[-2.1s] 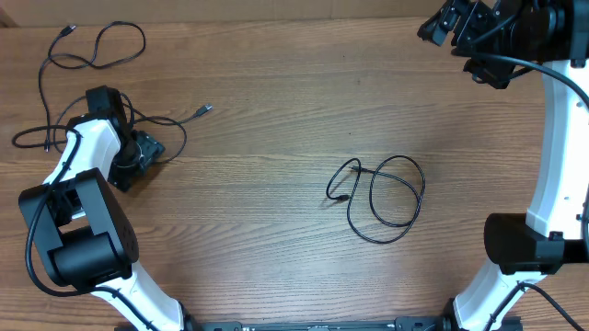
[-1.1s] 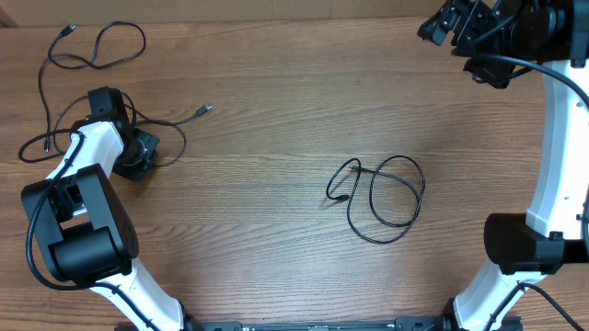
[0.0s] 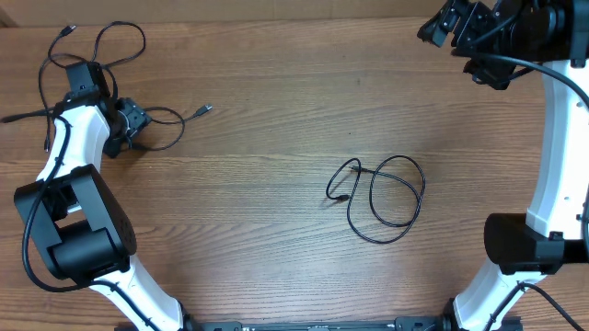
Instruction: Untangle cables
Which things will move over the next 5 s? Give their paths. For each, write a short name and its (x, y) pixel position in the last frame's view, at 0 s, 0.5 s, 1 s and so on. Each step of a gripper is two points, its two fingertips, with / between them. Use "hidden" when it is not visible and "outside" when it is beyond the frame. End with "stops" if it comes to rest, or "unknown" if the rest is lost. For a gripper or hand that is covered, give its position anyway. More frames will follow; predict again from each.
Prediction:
black cable with silver plug: (380, 196) (380, 196) (380, 196) (380, 196) (380, 196) (380, 196) (367, 160) (355, 125) (332, 106) (304, 99) (275, 91)
robot's left gripper: (120, 144)/(142, 122) (99, 142)/(130, 115) (91, 171)/(123, 141) (195, 116)/(230, 109) (306, 151)/(340, 177) (322, 174)/(339, 187) (344, 149)/(344, 149) (352, 38)/(352, 38) outside outside outside
robot's right gripper: (423, 38)/(465, 67) (423, 39)/(465, 68) (423, 41)/(466, 70) (412, 69)/(455, 94) (411, 69)/(454, 94) (412, 69)/(454, 94) (413, 69)/(455, 94) (413, 73)/(457, 95) (402, 73)/(444, 94) (353, 85)/(394, 89) (310, 102)/(343, 82)

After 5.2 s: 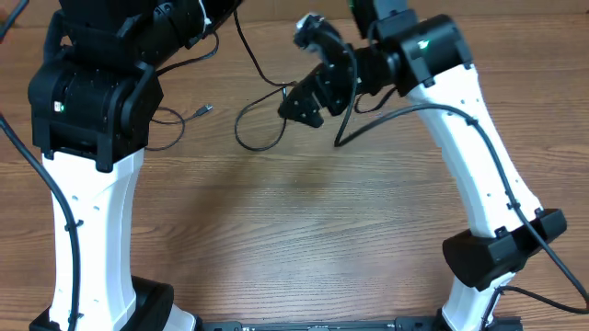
black cable with silver plug: (263, 88) (273, 91) (289, 92) (293, 94) (284, 94) (267, 88) (263, 90) (265, 93) (274, 94) stops
robot's right gripper: (286, 112)/(314, 81) (271, 92)/(298, 56) (278, 75)/(295, 58) (289, 67)/(305, 55) (295, 63)/(302, 58) (299, 63)/(300, 62) (284, 68)/(298, 57) (277, 75)/(290, 63) (277, 74)/(288, 64) (290, 65)/(290, 65) (278, 78)/(296, 63)

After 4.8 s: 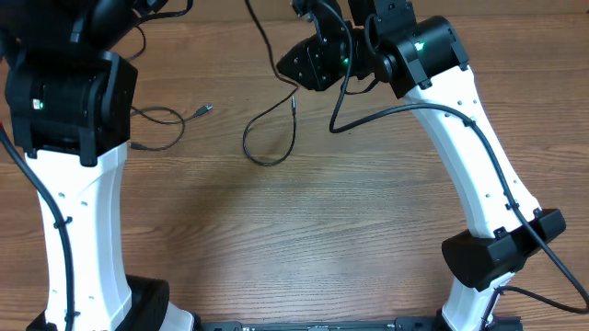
black cable with silver plug: (271, 93) (274, 92) (276, 101) (273, 106) (282, 103) (299, 102) (312, 102) (308, 108) (305, 113) (301, 117) (297, 115)
robot's left gripper: outside outside outside outside (172, 14)/outside (201, 91)/(252, 76) (267, 82)/(313, 94) (301, 70)/(341, 91) (310, 72)/(333, 85) (318, 77)/(324, 80) (317, 78)/(317, 78)
robot's right gripper: (283, 71)/(299, 59) (275, 80)/(293, 63) (287, 70)/(287, 70) (292, 80)/(292, 80) (296, 78)/(296, 78) (300, 50)/(300, 50) (339, 23)/(339, 23) (329, 23)/(329, 23) (325, 22)/(325, 22) (325, 23)/(325, 23) (325, 23)/(328, 29)

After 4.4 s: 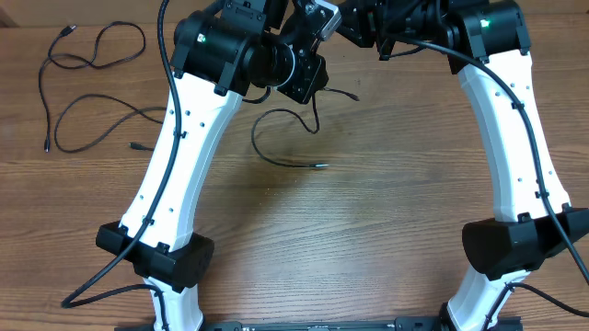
black cable with silver plug: (302, 118) (298, 116) (293, 114) (289, 112) (223, 146) (220, 157) (233, 157) (227, 162) (221, 169) (190, 173) (157, 175)
robot's left gripper: (317, 77)/(325, 80) (320, 79)/(321, 79) (303, 75)/(303, 75) (288, 69)/(289, 69) (213, 97)/(213, 97) (219, 94)/(219, 93) (246, 99)/(246, 99) (226, 100)/(227, 100) (229, 120)/(229, 120) (166, 143)/(166, 143) (127, 147)/(127, 147)
robot's right gripper: (325, 22)/(325, 22) (324, 23)/(327, 28) (362, 29)/(393, 67) (418, 52)/(460, 84) (421, 52)/(463, 84) (419, 50)/(460, 83) stops

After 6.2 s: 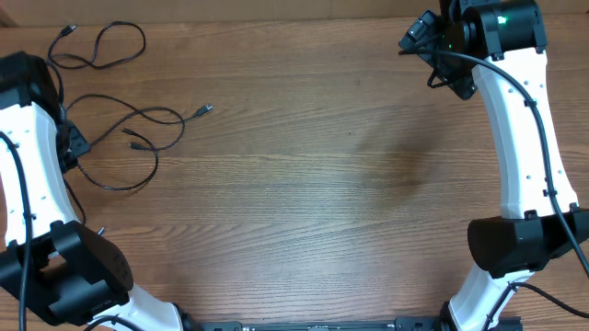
black cable with silver plug: (96, 186) (87, 191) (83, 193) (81, 196) (74, 208) (74, 208) (74, 209) (74, 210) (74, 212) (73, 217) (72, 223)
robot's left gripper: (59, 175)/(59, 175) (60, 196)/(78, 186) (96, 180)/(115, 166) (114, 163)/(128, 150) (141, 174)/(162, 158) (135, 174)/(155, 161) (135, 172)/(157, 160) (145, 179)/(160, 171) (148, 184)/(160, 177) (149, 192)/(149, 192) (144, 202)/(144, 202)

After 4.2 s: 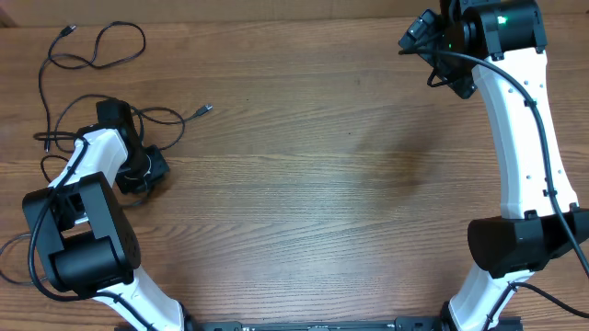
black cable with silver plug: (74, 213) (72, 220) (72, 225) stops
robot's left gripper: (153, 185)/(156, 183) (145, 196)/(146, 196) (137, 196)/(140, 194) (116, 177)/(147, 156) (131, 136)/(163, 115) (133, 145)/(176, 132) (133, 206)/(189, 193) stops
robot's right gripper: (415, 47)/(456, 80) (415, 47)/(456, 80) (415, 47)/(455, 79) (415, 48)/(456, 80) (415, 52)/(456, 84) (417, 68)/(460, 99) (400, 90)/(443, 112) (403, 97)/(462, 111) (436, 176)/(499, 186) (429, 177)/(490, 186) (412, 155)/(471, 159)

